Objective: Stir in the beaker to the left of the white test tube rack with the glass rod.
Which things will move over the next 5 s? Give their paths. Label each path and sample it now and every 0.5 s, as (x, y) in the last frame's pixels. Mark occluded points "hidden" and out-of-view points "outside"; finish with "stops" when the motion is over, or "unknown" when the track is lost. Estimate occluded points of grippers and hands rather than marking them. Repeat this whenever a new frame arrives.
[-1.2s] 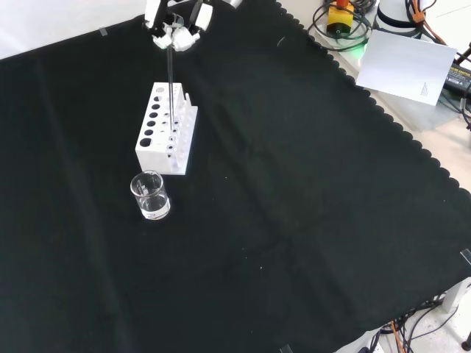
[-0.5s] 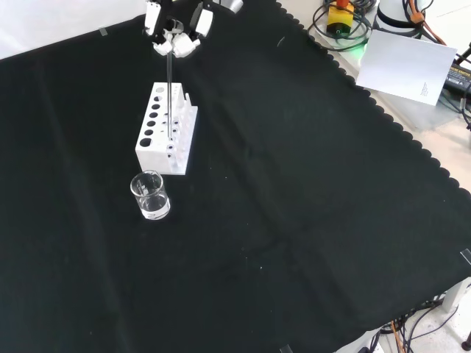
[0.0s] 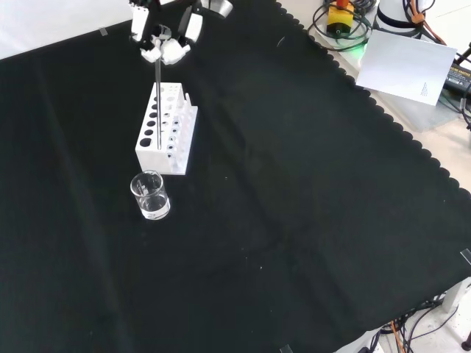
glass stirring rod: (158, 95) (155, 110) (151, 124) (145, 135) (138, 143) (135, 155) (138, 158) (150, 164) (150, 171) (146, 172) (150, 166)
robot's hand: (164, 56) (159, 75) (156, 89) (148, 100) (139, 108) (134, 123) (134, 127) (152, 136) (157, 145) (134, 143) (132, 133)

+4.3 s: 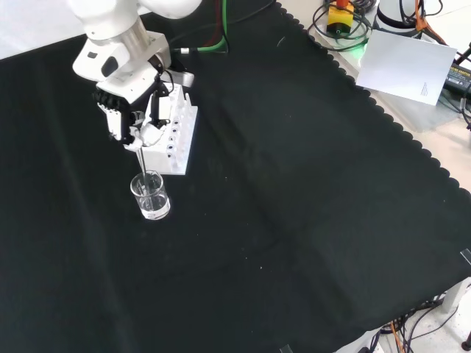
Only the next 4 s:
glass stirring rod: (145, 175) (149, 169) (152, 162) (153, 161) (148, 170) (142, 166) (140, 158) (153, 162) (149, 166)
robot's hand: (145, 145) (126, 136) (145, 129) (164, 131) (158, 141) (141, 137) (136, 125) (158, 129) (145, 133)

